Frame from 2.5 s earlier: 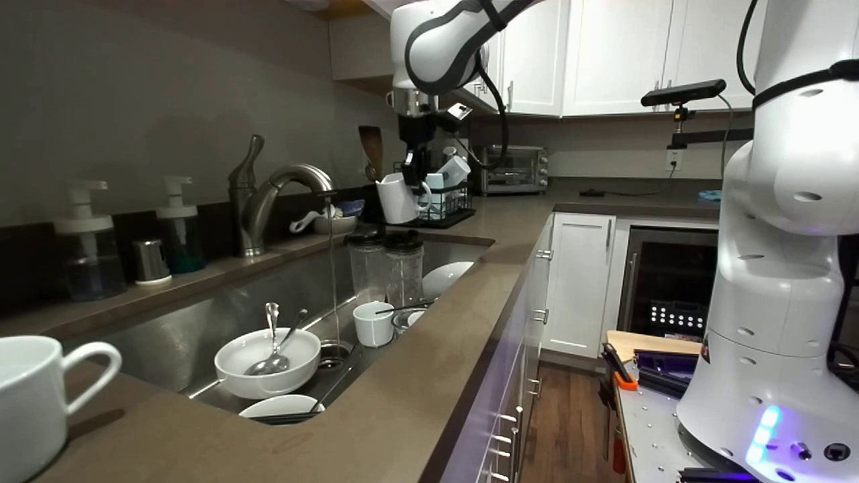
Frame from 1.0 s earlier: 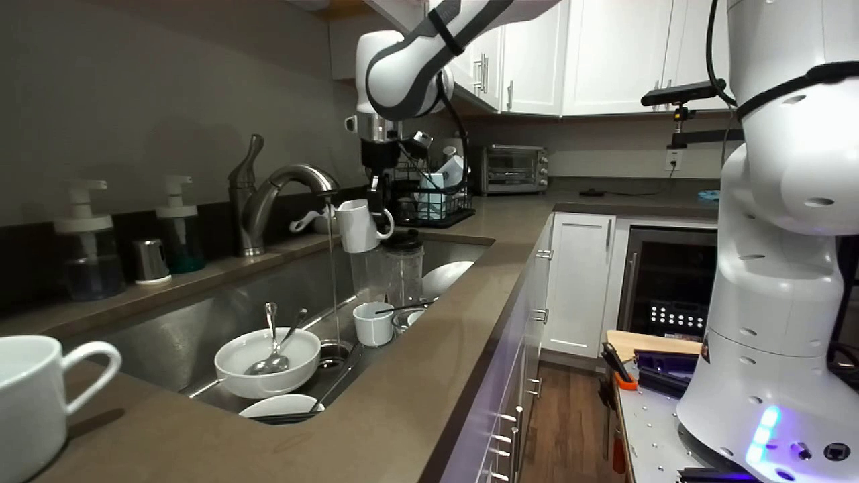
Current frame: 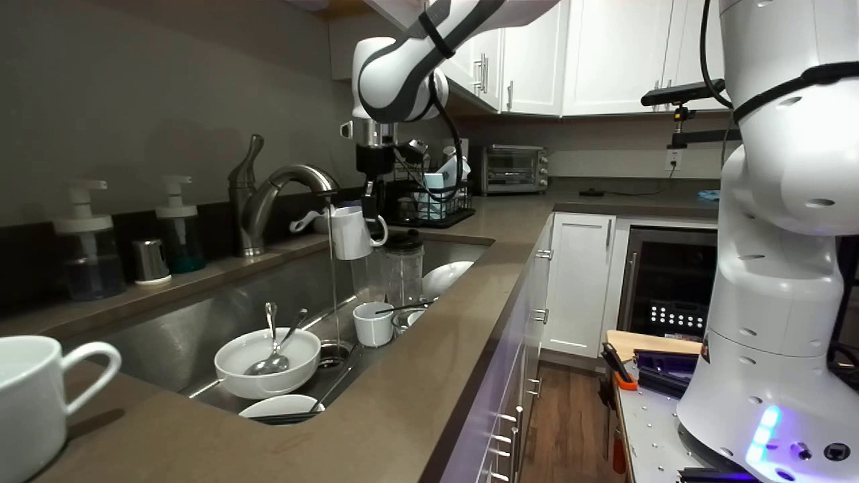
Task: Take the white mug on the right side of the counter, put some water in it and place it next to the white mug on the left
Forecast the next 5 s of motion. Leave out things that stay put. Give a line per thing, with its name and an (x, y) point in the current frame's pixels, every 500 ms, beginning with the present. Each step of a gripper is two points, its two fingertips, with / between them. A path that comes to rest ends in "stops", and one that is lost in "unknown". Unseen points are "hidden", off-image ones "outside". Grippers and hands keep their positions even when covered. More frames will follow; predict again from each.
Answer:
white mug with printed text: (353, 233) (341, 256) (342, 267) (342, 267) (342, 267) (342, 267) (342, 267) (344, 271) (346, 274) (349, 274) (350, 266)
gripper: (375, 229)/(374, 231) (364, 248)/(364, 250) (367, 259)/(366, 261) (367, 260)/(367, 262) (367, 260)/(367, 262) (367, 260)/(367, 262) (367, 260)/(367, 262) (369, 264)/(368, 266) (370, 267)/(370, 269) (373, 267)/(373, 269) (375, 257)/(374, 259)

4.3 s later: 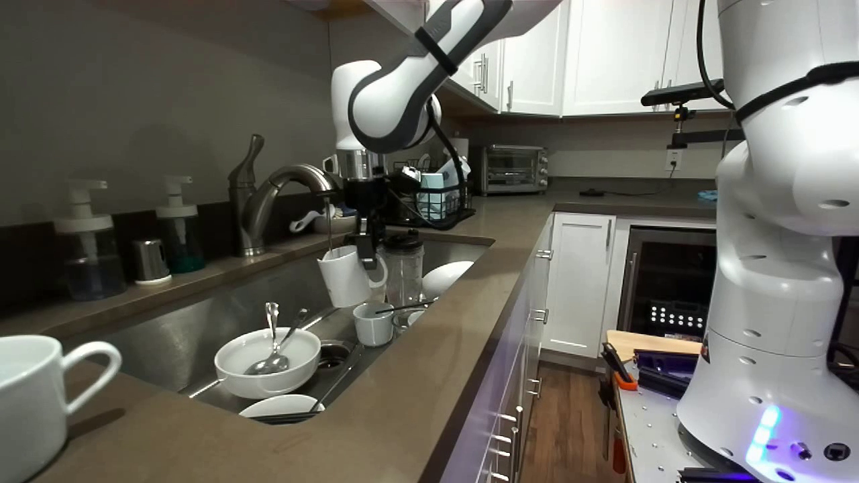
white mug with printed text: (348, 276) (351, 269) (346, 261) (340, 253) (341, 256) (341, 256) (341, 256) (340, 264) (340, 272) (340, 278) (341, 280)
gripper: (372, 268)/(372, 270) (376, 261)/(375, 263) (366, 251)/(365, 253) (364, 247)/(363, 249) (365, 252)/(364, 254) (365, 252)/(364, 254) (365, 252)/(364, 254) (367, 257)/(366, 259) (365, 267)/(364, 269) (366, 274)/(366, 276) (367, 275)/(366, 277)

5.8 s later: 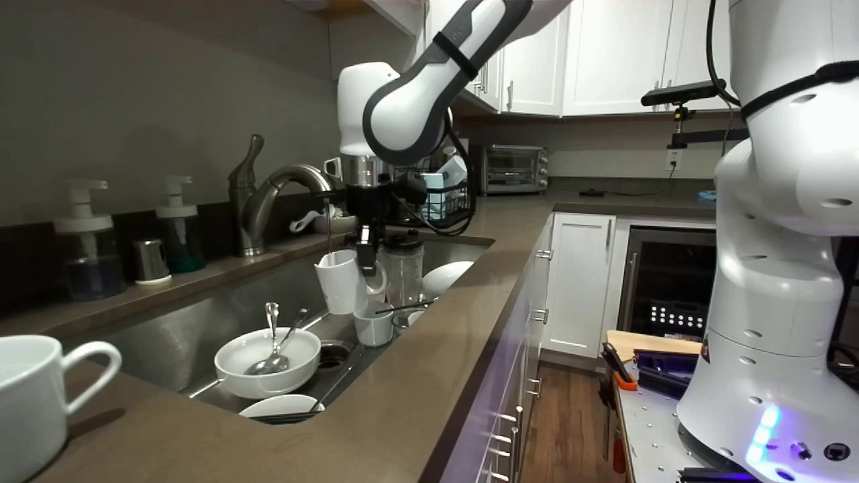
white mug with printed text: (344, 282) (341, 279) (342, 273) (339, 272) (336, 271) (323, 281) (319, 282) (315, 283) (312, 285) (283, 281) (240, 252)
gripper: (371, 275)/(370, 277) (369, 273)/(368, 275) (369, 267)/(368, 269) (372, 260)/(372, 262) (365, 260)/(365, 262) (353, 271)/(353, 273) (347, 273)/(347, 276) (347, 273)/(347, 276) (348, 277)/(348, 280) (320, 267)/(320, 271) (284, 239)/(285, 243)

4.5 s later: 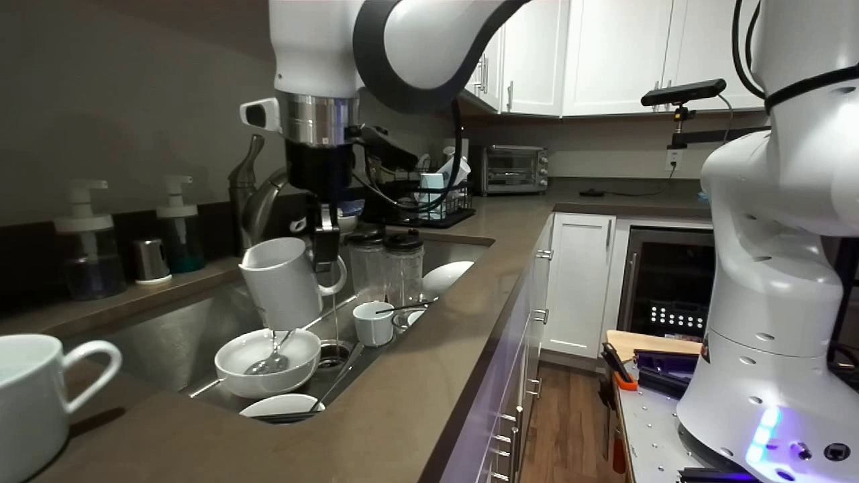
white mug with printed text: (286, 283) (243, 254) (196, 244) (159, 235) (149, 231) (149, 232) (149, 232) (142, 239) (131, 251) (119, 263) (95, 278)
gripper: (322, 269)/(323, 273) (287, 240)/(288, 243) (248, 228)/(249, 232) (216, 227)/(218, 231) (205, 224)/(208, 227) (206, 224)/(208, 227) (206, 224)/(208, 227) (206, 224)/(208, 227) (205, 254)/(208, 257) (186, 252)/(189, 255) (163, 254)/(166, 257)

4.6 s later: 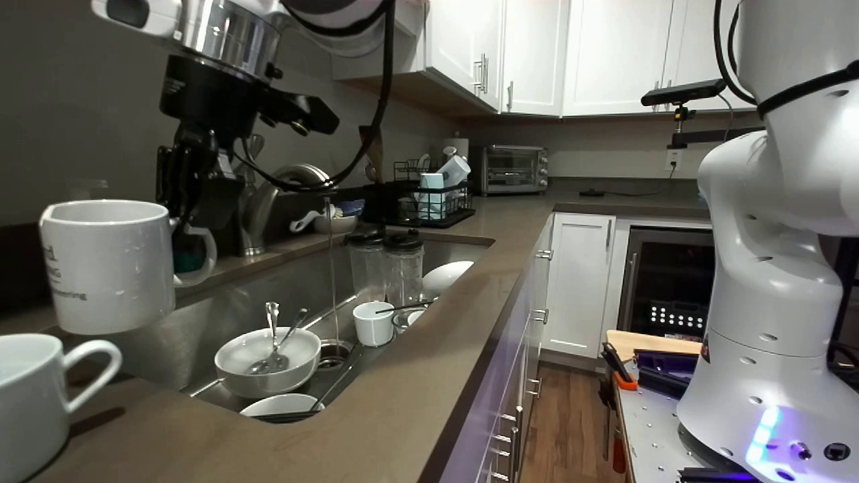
white mug with printed text: (117, 266) (89, 281) (64, 296) (48, 305) (38, 318) (33, 329) (29, 334) (16, 341) (6, 351) stops
plain rounded white mug: (30, 405) (30, 405) (30, 405) (30, 405) (30, 405) (30, 405) (30, 405) (22, 408) (11, 413) stops
gripper: (181, 251)/(184, 254) (158, 257)/(162, 260) (132, 275)/(136, 279) (117, 283)/(121, 286) (108, 290)/(113, 293) (102, 301)/(108, 304) (98, 304)/(104, 306) (66, 318)/(72, 320) outside stops

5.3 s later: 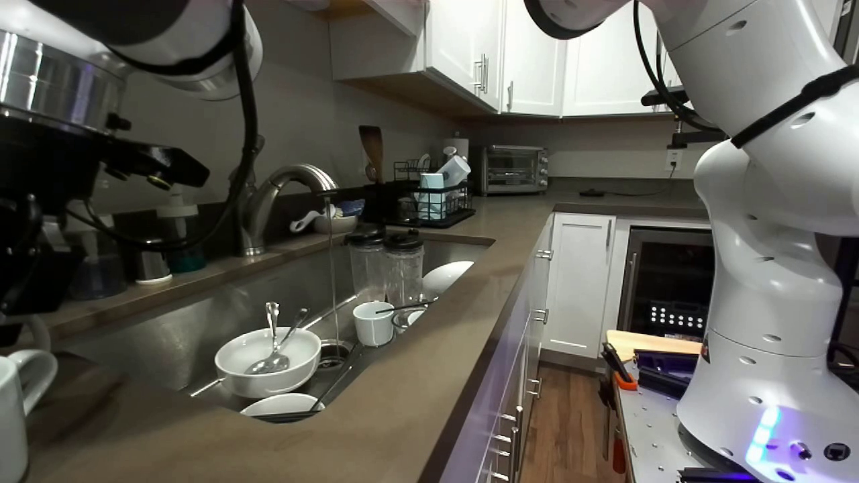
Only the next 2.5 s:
gripper: outside (2, 343)/(7, 347) (17, 340)/(26, 345) (16, 331)/(52, 349) (6, 307)/(61, 335) (22, 283)/(68, 313)

